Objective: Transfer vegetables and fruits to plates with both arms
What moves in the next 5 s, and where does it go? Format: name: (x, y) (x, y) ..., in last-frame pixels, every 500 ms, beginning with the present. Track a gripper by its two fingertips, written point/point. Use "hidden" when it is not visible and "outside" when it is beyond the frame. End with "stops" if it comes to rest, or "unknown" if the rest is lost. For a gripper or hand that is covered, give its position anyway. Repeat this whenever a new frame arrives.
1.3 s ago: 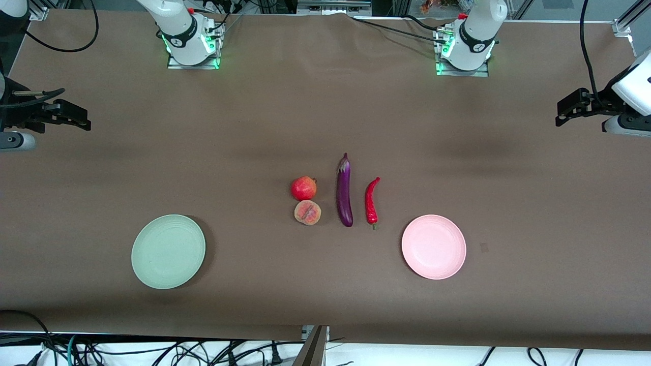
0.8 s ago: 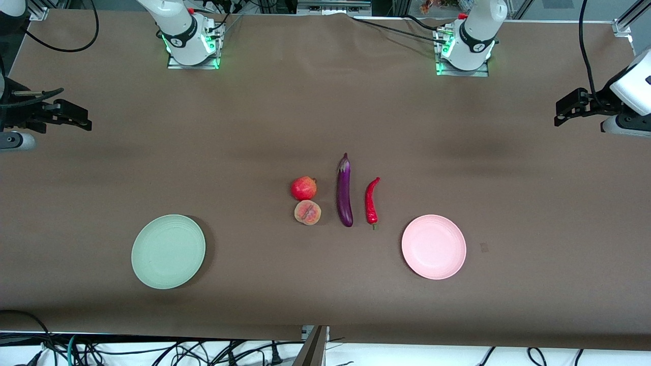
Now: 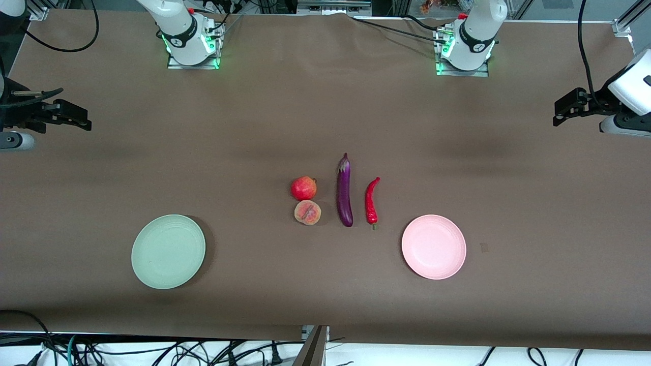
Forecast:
red pomegranate: (304, 188) (304, 188) (304, 188) (304, 188) (304, 188) (304, 188) (304, 188) (304, 188) (305, 189) (291, 195) (233, 214)
robot's left gripper: (555, 123)/(598, 127) (555, 123)/(598, 127) (551, 125)/(593, 131) (531, 146)/(568, 151) (461, 178)/(493, 182) (401, 188)/(430, 188) (361, 197)/(388, 196) (361, 203)/(378, 202) (367, 206)/(373, 206) (403, 209)/(410, 208) (439, 234)/(447, 234)
robot's right gripper: (46, 129)/(88, 127) (62, 138)/(100, 135) (71, 144)/(108, 141) (92, 158)/(126, 154) (162, 185)/(192, 183) (234, 186)/(264, 187) (272, 189)/(299, 192) (288, 192)/(314, 194) (292, 191)/(317, 192) (286, 196)/(310, 197) (221, 222)/(247, 218)

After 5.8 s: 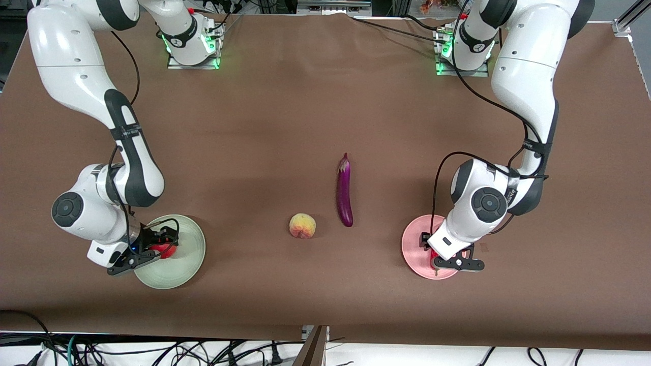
red pomegranate: (163, 246) (178, 244) (189, 245) (188, 253) stops
yellow-pink peach: (301, 227) (301, 227) (301, 227) (301, 227) (301, 227) (304, 227) (305, 230) (261, 239) (160, 250) (148, 251) (157, 251)
purple eggplant: (345, 191) (345, 191) (345, 191) (353, 195) (395, 215) (430, 236) (426, 237) stops
robot's left gripper: (426, 248)/(447, 250) (370, 201)/(399, 202) (328, 178)/(352, 182) (340, 186)/(350, 188) (391, 207)/(402, 208) (420, 225)/(430, 227) (416, 229)/(429, 231) (422, 226)/(451, 230) (464, 184)/(499, 186) (516, 123)/(560, 128) (531, 112)/(572, 116)
robot's right gripper: (150, 254)/(175, 244) (152, 257)/(179, 245) (202, 246)/(230, 239) (236, 234)/(264, 232) (279, 224)/(305, 227) (292, 224)/(318, 226) (299, 226)/(322, 226) (245, 237)/(270, 236) (141, 253)/(167, 242) (139, 258)/(163, 247) (134, 252)/(161, 238)

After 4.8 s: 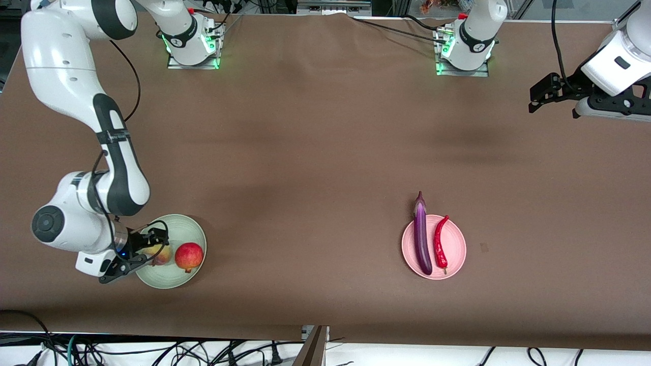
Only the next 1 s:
yellow-pink peach: (157, 252) (157, 247) (160, 234)
robot's right gripper: (139, 257)/(166, 244) (113, 224)/(143, 211) (89, 159)/(126, 154)

